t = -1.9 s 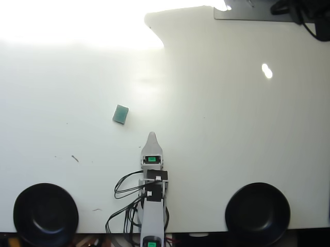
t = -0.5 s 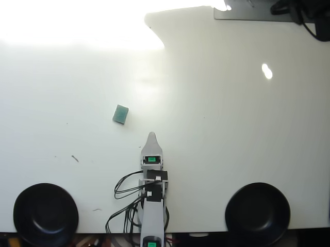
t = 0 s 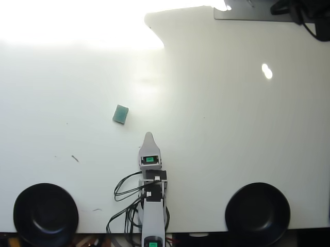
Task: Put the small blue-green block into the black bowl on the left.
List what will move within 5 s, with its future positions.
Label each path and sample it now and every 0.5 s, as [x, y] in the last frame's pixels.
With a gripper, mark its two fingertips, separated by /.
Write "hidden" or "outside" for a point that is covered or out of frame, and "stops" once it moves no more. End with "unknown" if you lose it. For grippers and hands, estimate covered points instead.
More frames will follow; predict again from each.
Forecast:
small blue-green block: [121, 114] [121, 114] [121, 114] [115, 113] [110, 112] [98, 116] [59, 147] [34, 199] [31, 216] hidden hidden
gripper: [151, 128]/[151, 146] [135, 119]/[142, 136] [113, 108]/[128, 124] [106, 104]/[123, 118] [112, 103]/[119, 109] [83, 113]/[90, 117] [40, 151]/[48, 150] [16, 210]/[23, 203] [17, 232]/[20, 222] [18, 234]/[20, 224] [25, 229]/[29, 219]

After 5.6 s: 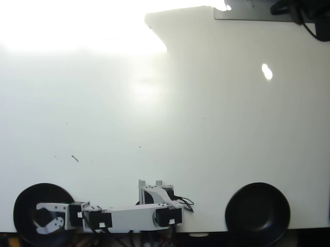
gripper: [23, 231]/[31, 214] [24, 182]/[37, 174] [67, 120]/[78, 126] [121, 101]/[124, 115] [147, 101]/[147, 118] [157, 105]/[155, 123] [156, 116]/[154, 135] [153, 128]/[151, 147] stops

